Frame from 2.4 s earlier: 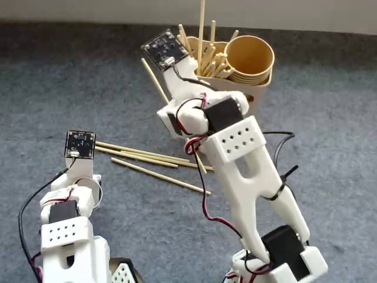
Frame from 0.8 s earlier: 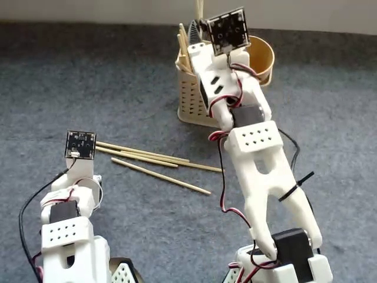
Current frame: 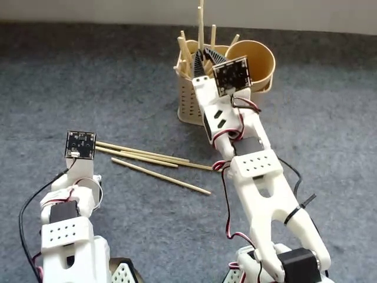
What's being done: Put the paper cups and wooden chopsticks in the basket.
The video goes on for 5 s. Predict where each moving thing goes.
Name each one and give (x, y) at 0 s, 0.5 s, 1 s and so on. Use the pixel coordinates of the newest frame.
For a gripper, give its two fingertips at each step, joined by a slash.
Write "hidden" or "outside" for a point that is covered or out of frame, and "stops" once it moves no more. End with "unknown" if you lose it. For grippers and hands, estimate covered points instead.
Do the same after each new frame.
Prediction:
wooden chopstick: (201, 53) (209, 68) (211, 71) stops
wooden chopstick: (161, 176) (161, 176) (161, 176) (161, 176) (161, 176) (161, 176) (161, 176) (161, 176) (161, 176) (161, 176) (165, 145)
left gripper: (82, 189)/(88, 189) (82, 189)/(88, 189) (82, 189)/(88, 189) (82, 189)/(88, 189) (82, 189)/(88, 189) (81, 189)/(87, 189) (79, 189)/(85, 189) (77, 189)/(83, 189) (76, 189)/(81, 189) stops
right gripper: (199, 50)/(205, 48) (201, 30)/(223, 26) (203, 20)/(212, 19) (211, 31)/(215, 30) (207, 36)/(225, 32) (188, 82)/(210, 73) (163, 157)/(180, 144) (159, 174)/(172, 163) (161, 177)/(170, 169) (162, 179)/(167, 175) (164, 146)/(169, 143)

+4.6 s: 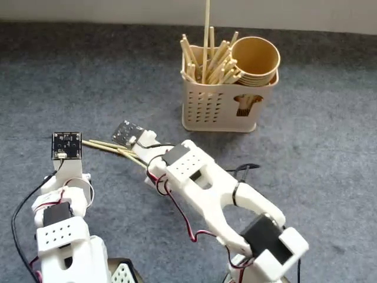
wooden chopstick: (161, 176) (166, 137) (171, 99) (196, 44) (205, 33) (208, 39) (209, 45) (209, 51) (207, 53) (206, 56) (206, 66)
right gripper: (163, 180)/(167, 176) (165, 138)/(170, 135) (167, 96)/(173, 93) (190, 40)/(199, 38) (201, 27)/(209, 27) (203, 34)/(211, 33) (205, 43)/(212, 43) (205, 49)/(212, 49) (203, 51)/(210, 51) (202, 53)/(209, 53) (195, 72)/(212, 68)

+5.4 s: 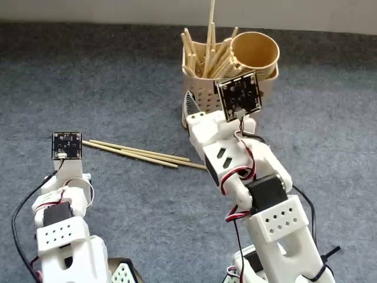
wooden chopstick: (140, 151) (140, 151) (140, 151) (142, 152) (151, 155) (153, 140) (152, 122) (155, 81) (169, 26) (189, 23) (197, 45)
wooden chopstick: (173, 161) (173, 161) (173, 161) (174, 163) (179, 173) (181, 163) (184, 151) (187, 117) (191, 65) (203, 53) (208, 62)
right gripper: (188, 91)/(216, 83) (170, 110)/(195, 98) (160, 157)/(181, 143) (161, 169)/(175, 156) (164, 169)/(170, 163) (170, 157)/(174, 153) (172, 144)/(177, 140) (173, 107)/(180, 102) (176, 45)/(186, 41) (187, 21)/(199, 18) (198, 27)/(214, 23)

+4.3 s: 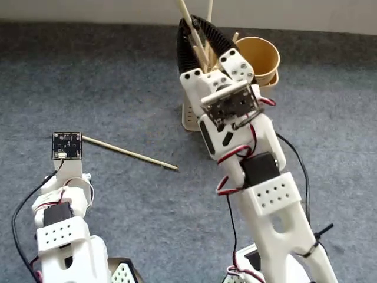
wooden chopstick: (186, 14) (194, 36) (202, 58) (206, 71) stops
wooden chopstick: (201, 50) (206, 59) (211, 67) (213, 72) stops
wooden chopstick: (130, 153) (130, 153) (130, 153) (130, 153) (130, 153) (130, 153) (130, 154) (151, 163) (190, 170) (191, 173) hidden
right gripper: (183, 19)/(193, 16) (194, 25)/(208, 21) (204, 31)/(223, 25) (209, 36)/(231, 29) (191, 70)/(213, 60) (150, 150)/(171, 134) (153, 162)/(162, 154) (169, 175)/(173, 171) (199, 179)/(202, 175) (192, 177)/(197, 172) (178, 167)/(187, 160)

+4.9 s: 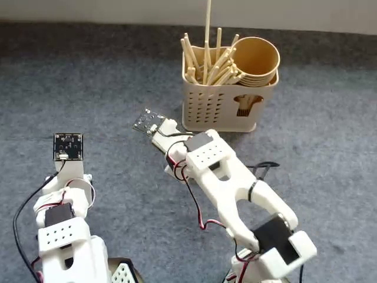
wooden chopstick: hidden hidden hidden (191, 151) (198, 104) (204, 48) (212, 41) (217, 65) (215, 83) (211, 96) (207, 93)
right gripper: (178, 168)/(187, 160) (178, 163)/(185, 157) (177, 158)/(183, 154) (181, 137)/(186, 135) (189, 87)/(196, 85) (194, 25)/(203, 24) (199, 12)/(213, 9) (203, 32)/(220, 26) (208, 55)/(213, 53) (209, 73)/(217, 69) (226, 69)/(264, 58)

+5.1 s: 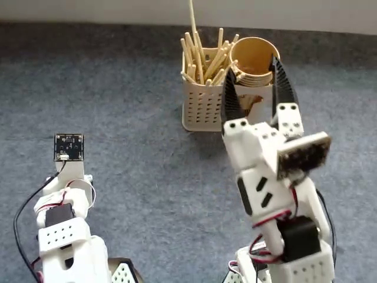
left gripper: (75, 191)/(81, 190) (80, 190)/(86, 189) (88, 189)/(94, 189) (100, 192)/(106, 193) (102, 190)/(107, 191) (100, 187)/(106, 189) (102, 189)/(107, 191) (102, 200)/(108, 201) (101, 206)/(107, 208) stops
right gripper: (230, 68)/(274, 56) (232, 114)/(244, 112) (218, 144)/(222, 143) (221, 170)/(226, 169) (232, 184)/(237, 182) (243, 193)/(248, 193) (250, 199)/(255, 199) stops

